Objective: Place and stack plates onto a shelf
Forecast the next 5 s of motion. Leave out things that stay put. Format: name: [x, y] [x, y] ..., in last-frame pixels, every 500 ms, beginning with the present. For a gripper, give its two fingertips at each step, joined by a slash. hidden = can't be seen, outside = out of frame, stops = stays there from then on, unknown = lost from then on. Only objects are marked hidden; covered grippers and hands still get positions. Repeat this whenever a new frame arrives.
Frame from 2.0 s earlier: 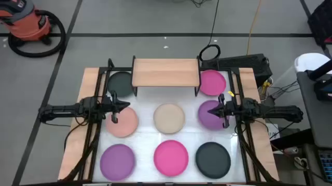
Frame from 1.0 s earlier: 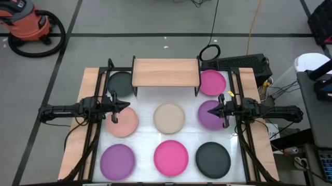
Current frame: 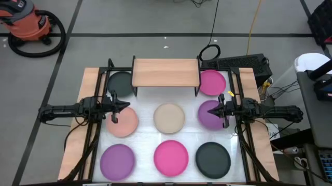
robot's right gripper: [207, 113]/[207, 113] [208, 110]/[208, 110] [208, 110]/[208, 110] [208, 110]/[208, 110] [215, 100]/[215, 100] [217, 93]/[217, 93] [211, 100]/[212, 96] [207, 99]/[208, 96] [203, 101]/[204, 97] [194, 110]/[195, 106] [189, 117]/[189, 112]

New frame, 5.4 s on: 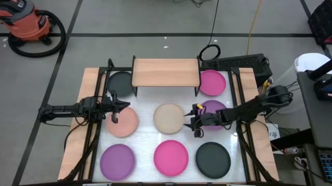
beige plate: [169, 118] [169, 118] [169, 118] [169, 118] [170, 118] [177, 110] [178, 95] [182, 64] [179, 66] [179, 68] [180, 71]
robot's right gripper: [183, 124]/[182, 116] [181, 130]/[179, 122] [182, 128]/[181, 120] [182, 127]/[181, 121] [183, 126]/[182, 123] [180, 124]/[180, 124] [178, 116]/[178, 116] [178, 78]/[178, 78] [176, 82]/[176, 82] [177, 82]/[177, 81] [175, 86]/[175, 85]

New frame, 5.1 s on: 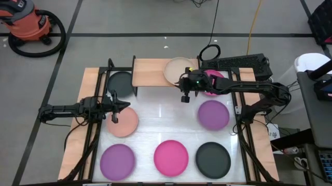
robot's left gripper: [130, 104]/[130, 105] [130, 104]/[130, 105] [130, 104]/[130, 104] [130, 104]/[130, 104] [129, 101]/[129, 102] [122, 89]/[122, 90] [126, 89]/[126, 89] [133, 92]/[133, 93] [134, 93]/[134, 93] [126, 93]/[126, 93] [132, 88]/[132, 89]
robot's right gripper: [174, 84]/[175, 83] [180, 84]/[180, 82] [183, 103]/[183, 102] [185, 116]/[185, 111] [186, 119]/[186, 113] stops

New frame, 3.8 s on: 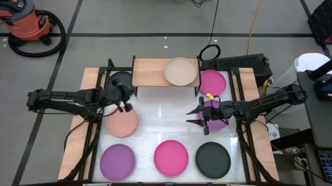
dark green plate: [121, 84] [121, 84] [121, 84] [121, 84] [122, 84] [122, 84] [121, 83] [120, 80] [124, 66] [149, 60] [178, 65]
robot's left gripper: [135, 90]/[135, 91] [127, 96]/[127, 97] [126, 88]/[127, 89] [135, 88]/[135, 88] [127, 92]/[127, 92] [125, 92]/[127, 97] [125, 93]/[127, 96] [123, 92]/[123, 92] [120, 77]/[120, 77] [153, 75]/[153, 75] [178, 79]/[178, 79]
robot's right gripper: [186, 120]/[186, 115] [186, 121]/[186, 115] [186, 121]/[186, 115] [187, 122]/[186, 116] [187, 122]/[186, 116] [187, 123]/[186, 117] [187, 123]/[186, 118] [187, 123]/[186, 118] [187, 123]/[186, 117] [191, 119]/[190, 113] [201, 123]/[199, 116]

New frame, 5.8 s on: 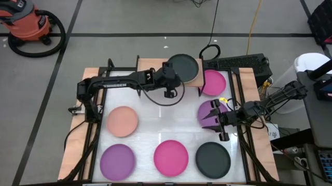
robot's left gripper: [177, 74]/[177, 80] [158, 74]/[161, 79] [147, 94]/[148, 99] stops
robot's right gripper: [202, 127]/[201, 120] [200, 127]/[199, 121] [194, 116]/[195, 110] [204, 102]/[206, 98] [205, 91]/[208, 88] [198, 91]/[201, 88] [206, 94]/[208, 91] [208, 96]/[211, 93] stops

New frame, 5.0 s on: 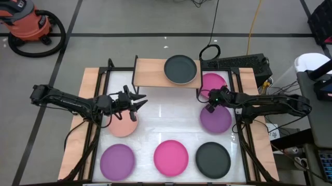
pink plate: [213, 86] [213, 86] [217, 88] [217, 88] [217, 85] [218, 74] [209, 59] [186, 61] [181, 66] [181, 68] [183, 69]
robot's right gripper: [209, 98]/[211, 95] [210, 99]/[212, 96] [210, 99]/[212, 98] [209, 97]/[209, 96] [209, 92]/[209, 92] [211, 81]/[211, 81] [202, 69]/[202, 69] [181, 76]/[181, 76] [176, 79]/[176, 79] [176, 81]/[176, 81] [179, 83]/[179, 83]

